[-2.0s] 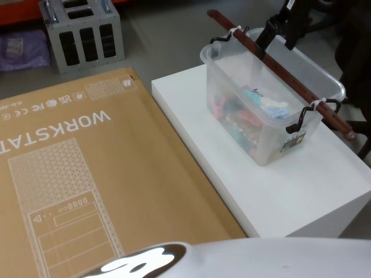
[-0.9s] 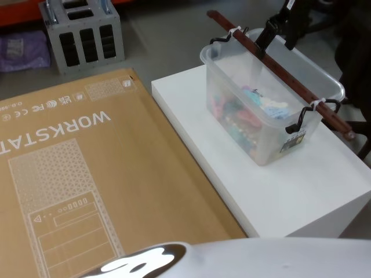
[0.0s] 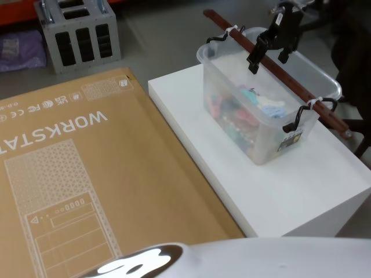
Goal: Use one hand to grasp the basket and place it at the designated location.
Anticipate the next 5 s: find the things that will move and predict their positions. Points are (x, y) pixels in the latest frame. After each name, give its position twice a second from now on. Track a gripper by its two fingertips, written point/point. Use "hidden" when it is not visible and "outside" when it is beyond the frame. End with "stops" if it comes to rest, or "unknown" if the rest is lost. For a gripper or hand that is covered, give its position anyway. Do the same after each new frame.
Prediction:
clear plastic basket with wooden handle: (270, 94) (270, 94) (270, 94) (270, 94) (270, 94) (260, 83) (247, 73) (233, 63) (207, 70) (180, 79) (162, 98)
black robot gripper: (253, 72)/(282, 61) (253, 78)/(282, 68) (255, 75)/(278, 66) (258, 73)/(274, 65) (261, 71)/(271, 64) (255, 62)/(265, 55) (243, 53)/(252, 46) (230, 45)/(238, 37) (204, 55)/(210, 45) (178, 68)/(182, 56) (161, 90)/(164, 76)

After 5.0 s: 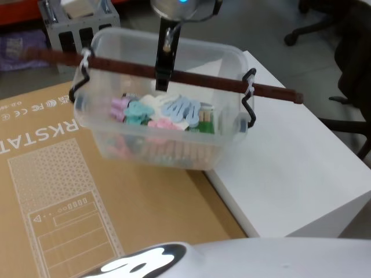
clear plastic basket with wooden handle: (162, 98) (158, 130) (144, 153) (127, 175) (121, 184) (117, 190) stops
black robot gripper: (161, 90)/(164, 76) (157, 123)/(158, 108) (145, 147)/(143, 131) (133, 170)/(130, 154) (126, 181)/(122, 164) (122, 189)/(117, 170) (124, 194)/(114, 168) (126, 199)/(111, 166) (127, 195)/(108, 153) (128, 179)/(110, 138) (131, 166)/(112, 125)

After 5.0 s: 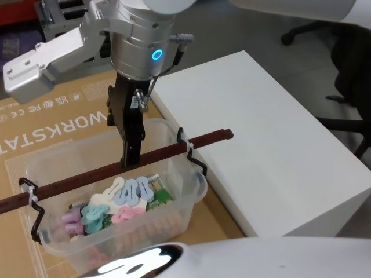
clear plastic basket with wooden handle: (115, 192) (115, 192) (115, 192) (116, 192) (117, 191) (118, 191) (117, 188) (120, 171) (134, 131) (156, 88) (193, 61)
black robot gripper: (131, 166)/(112, 125) (132, 182)/(112, 140) (127, 195)/(107, 152) (126, 193)/(111, 159) (124, 191)/(116, 166) (123, 188)/(119, 171) (121, 179)/(119, 163) (124, 160)/(123, 144) (139, 116)/(141, 102) (160, 70)/(166, 57) (195, 41)/(203, 31)

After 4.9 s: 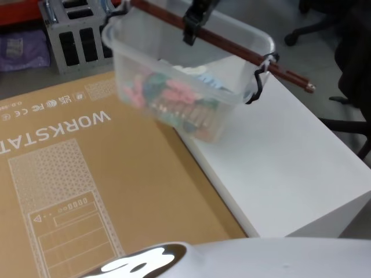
clear plastic basket with wooden handle: (185, 64) (224, 50) (250, 54) (265, 68) (264, 79) (262, 83) stops
black robot gripper: (188, 44)/(195, 34) (222, 29)/(231, 21) (246, 32)/(256, 25) (260, 46)/(270, 39) (258, 58)/(268, 51) (256, 62)/(266, 55) (253, 62)/(265, 54) (248, 59)/(270, 51) (249, 47)/(279, 38) (250, 32)/(281, 24) (249, 30)/(280, 21)

